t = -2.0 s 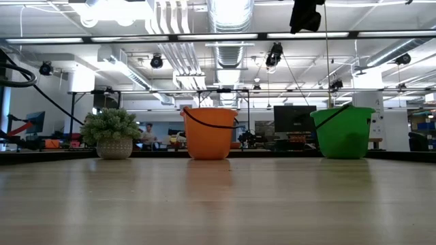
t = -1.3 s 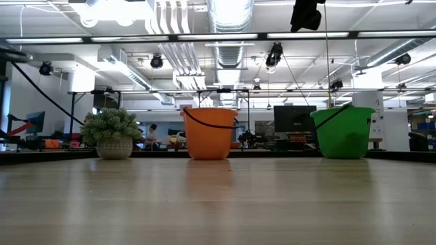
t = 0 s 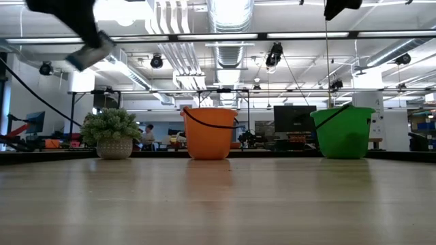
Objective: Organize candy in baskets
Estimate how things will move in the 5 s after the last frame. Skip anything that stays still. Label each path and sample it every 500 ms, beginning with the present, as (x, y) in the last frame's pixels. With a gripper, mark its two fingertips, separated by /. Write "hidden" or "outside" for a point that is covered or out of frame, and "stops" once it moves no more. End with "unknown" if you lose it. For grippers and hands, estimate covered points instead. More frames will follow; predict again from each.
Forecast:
blue and white candy packet: (91, 52) (121, 51) (151, 50) (183, 61) (202, 71) hidden hidden hidden hidden hidden hidden
robot's left gripper: (95, 49)/(95, 49) (134, 18)/(134, 18) (155, 39)/(155, 39) (183, 59)/(183, 59) (202, 74)/(202, 74) (207, 67)/(208, 67) (192, 76)/(193, 74) (179, 70)/(180, 67) (166, 50)/(166, 47) (136, 44)/(137, 41) (100, 30)/(100, 24)
robot's right gripper: (325, 18)/(326, 21) (327, 22)/(329, 23) (311, 36)/(313, 37) (310, 43)/(312, 43) (307, 43)/(309, 43) (304, 42)/(307, 43) (303, 42)/(306, 43) (304, 42)/(306, 43) (297, 43)/(299, 45) (272, 37)/(273, 41) (245, 24)/(247, 29)

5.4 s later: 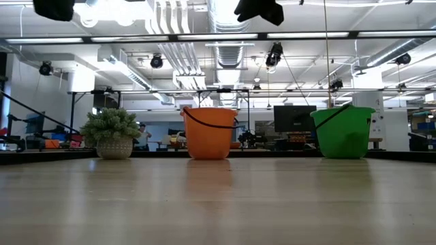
robot's left gripper: (68, 19)/(68, 12) (16, 32)/(20, 19) outside outside outside outside outside outside outside outside outside
robot's right gripper: (237, 16)/(240, 21) (236, 14)/(238, 19) (249, 22)/(251, 27) (267, 15)/(268, 19) (281, 12)/(281, 16) (291, 9)/(291, 14) (292, 7)/(291, 12) (293, 2)/(293, 8) (293, 1)/(293, 7) (292, 1)/(292, 7) outside/(292, 2)

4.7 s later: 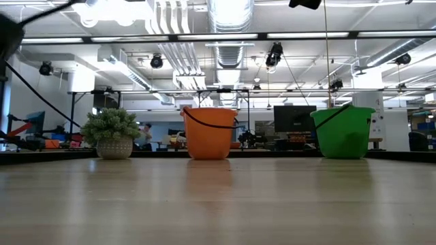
robot's left gripper: outside (26, 29)/(26, 29) outside outside outside outside outside outside outside outside outside
robot's right gripper: outside/(291, 6) outside/(293, 4) (273, 3)/(274, 9) outside outside outside outside outside outside outside outside

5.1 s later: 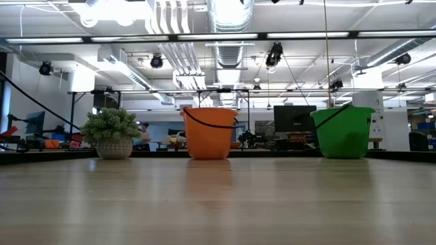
blue and white candy packet: hidden hidden (228, 27) (218, 55) (211, 76) hidden hidden hidden hidden hidden hidden
robot's left gripper: outside (175, 4)/(178, 5) (169, 15)/(173, 17) (168, 18)/(172, 19) (166, 20)/(170, 21) (140, 40)/(143, 41) (117, 47)/(120, 44) (97, 35)/(98, 27) outside outside outside
robot's right gripper: outside outside (229, 15)/(230, 15) (216, 61)/(216, 61) (210, 67)/(213, 71) (210, 64)/(214, 69) (211, 61)/(214, 65) (214, 58)/(217, 62) (224, 41)/(228, 47) (230, 17)/(234, 26) outside/(227, 8)

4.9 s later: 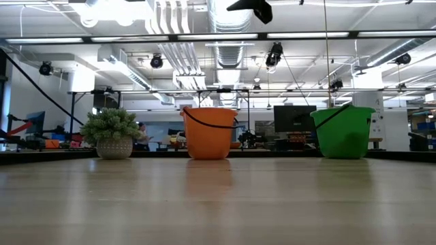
robot's right gripper: outside/(228, 10) outside outside outside outside stops

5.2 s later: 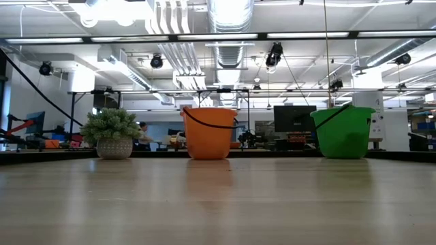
red Skittles packet: hidden hidden hidden hidden hidden hidden hidden hidden (113, 5) (117, 54) (121, 115)
robot's left gripper: outside outside outside outside outside outside outside outside (92, 7)/(92, 7) outside outside
robot's right gripper: outside outside outside outside outside outside outside outside outside outside (159, 16)/(161, 42)

